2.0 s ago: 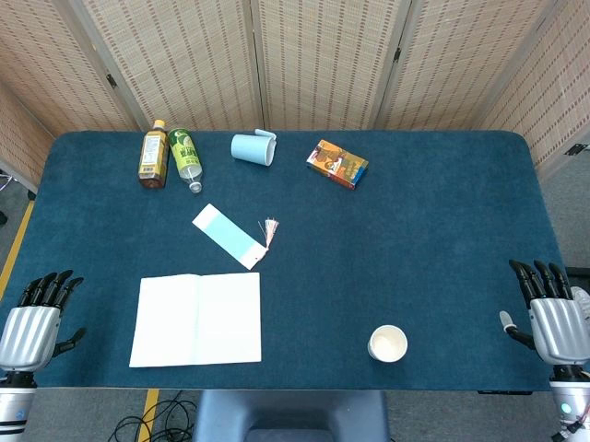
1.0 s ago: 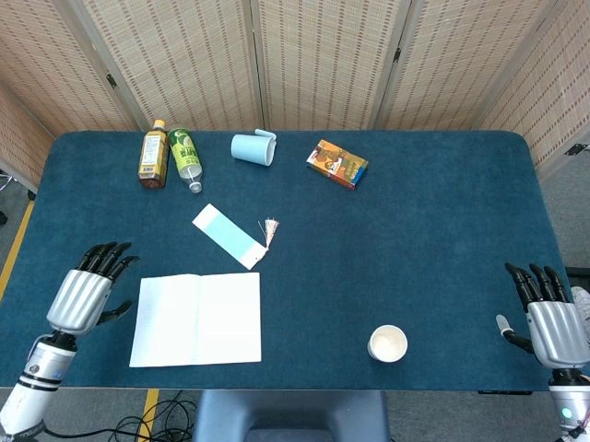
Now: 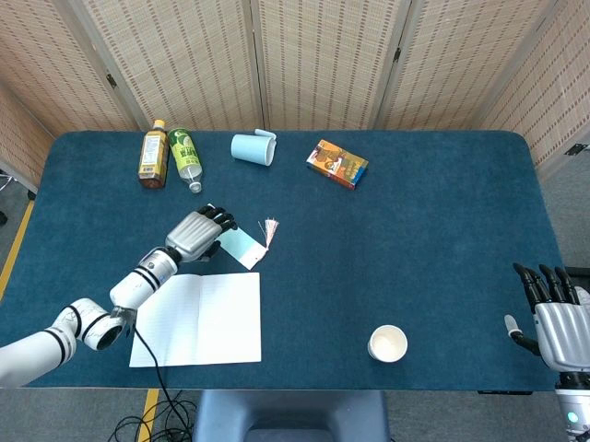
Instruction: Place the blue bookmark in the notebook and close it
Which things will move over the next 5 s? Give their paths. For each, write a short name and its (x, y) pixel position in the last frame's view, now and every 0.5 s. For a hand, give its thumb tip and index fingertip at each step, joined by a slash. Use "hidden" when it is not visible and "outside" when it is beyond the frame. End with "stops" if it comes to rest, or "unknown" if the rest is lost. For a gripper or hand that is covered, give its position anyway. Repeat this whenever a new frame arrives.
blue bookmark with tassel: (230, 237) (230, 237) (230, 237) (226, 239) (222, 250) (220, 254) (219, 253) (216, 249) stops
left robot hand: (219, 242)/(237, 227) (228, 232)/(242, 218) (222, 231)/(234, 217) (213, 231)/(223, 216) (201, 242)/(211, 228) (201, 263)/(219, 235) (204, 271)/(226, 235) (199, 267)/(221, 231) (198, 268)/(219, 231) (201, 266)/(219, 231) (203, 263)/(219, 231)
right robot hand: (508, 317)/(513, 263) (513, 316)/(519, 263) (519, 318)/(527, 265) (521, 320)/(530, 267) (520, 320)/(529, 268) (518, 319)/(526, 267) (518, 319)/(527, 267) (521, 321)/(530, 269) (524, 322)/(534, 270) stops

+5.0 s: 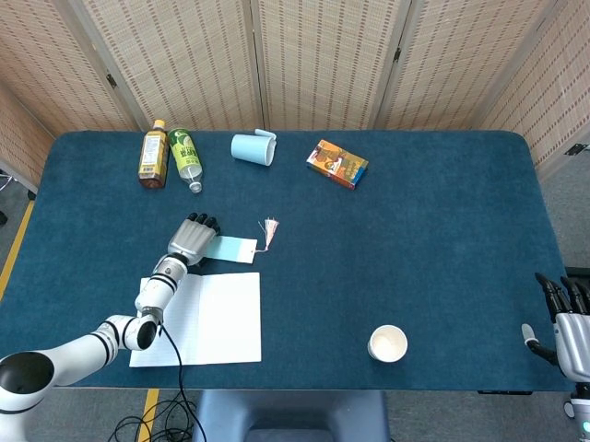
blue bookmark with tassel: (216, 248) (217, 245) (219, 243) (220, 242) (224, 244) (231, 242) (236, 257) (234, 309) (234, 340) (226, 327) (222, 320)
left robot hand: (203, 263)/(219, 231) (204, 262)/(222, 229) (205, 260)/(225, 227) (207, 259)/(224, 227) (209, 261)/(228, 228) (215, 256)/(233, 223) (221, 263)/(241, 237) (222, 308)/(246, 292) (226, 336)/(251, 326) (218, 326)/(241, 315) (214, 321)/(236, 307)
right robot hand: (525, 325)/(536, 274) (525, 325)/(536, 274) (528, 326)/(538, 274) (528, 326)/(539, 274) (528, 325)/(539, 274) (526, 324)/(537, 272) (519, 322)/(527, 270) (514, 323)/(522, 271) stops

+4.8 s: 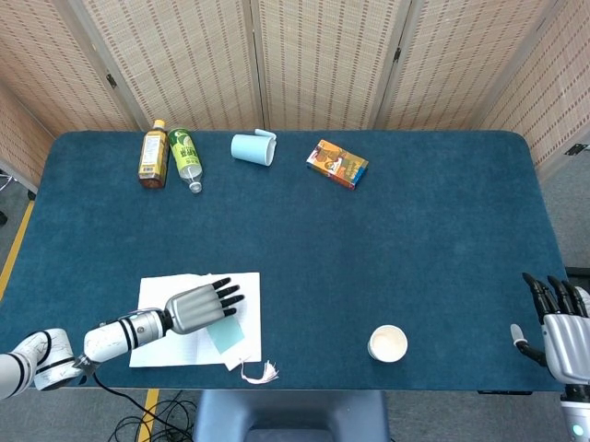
blue bookmark with tassel: (222, 322) (222, 318) (221, 316) (221, 316) (221, 316) (223, 311) stops
left robot hand: (214, 323)/(236, 311) (214, 318)/(237, 303) (219, 326)/(244, 313) (230, 340)/(255, 328) (234, 350)/(259, 337) (230, 354)/(253, 342) (226, 350)/(249, 334) (221, 336)/(244, 316) (212, 317)/(233, 297) (208, 325)/(228, 305) (204, 327)/(222, 306)

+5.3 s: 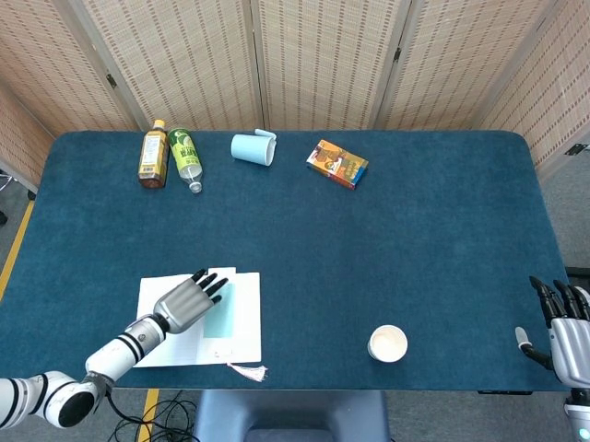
left robot hand: (202, 319)/(221, 297) (204, 285)/(225, 259) (203, 285)/(224, 259) (205, 289)/(226, 263) (203, 290)/(224, 265) (193, 285)/(213, 257) (168, 291)/(189, 255) (145, 322)/(173, 276) (120, 342)/(151, 296) (112, 353)/(144, 306) (128, 358)/(159, 314)
right robot hand: (519, 328)/(530, 277) (519, 328)/(530, 276) (521, 329)/(533, 277) (523, 331)/(535, 279) (524, 330)/(536, 279) (521, 327)/(532, 275) (507, 320)/(514, 268) (501, 320)/(504, 267) (496, 320)/(500, 267) stops

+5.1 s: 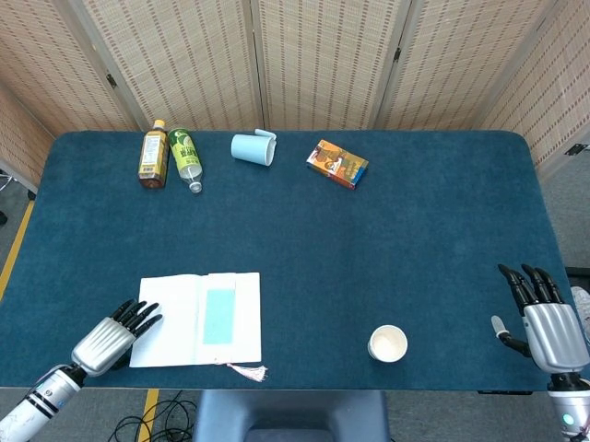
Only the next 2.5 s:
blue bookmark with tassel: (219, 316) (232, 310) (249, 300) (259, 292) hidden hidden
white notebook with yellow spine: (197, 320) (210, 315) (228, 306) (247, 293) (267, 290) (271, 290)
left robot hand: (131, 359)/(162, 316) (152, 357)/(185, 315) (172, 346)/(199, 311) (203, 323)/(226, 294) (249, 307)/(275, 276) (212, 289)/(227, 241)
right robot hand: (495, 317)/(499, 265) (500, 318)/(506, 266) (507, 319)/(515, 267) (513, 320)/(523, 267) (523, 320)/(536, 268) (516, 315)/(524, 263)

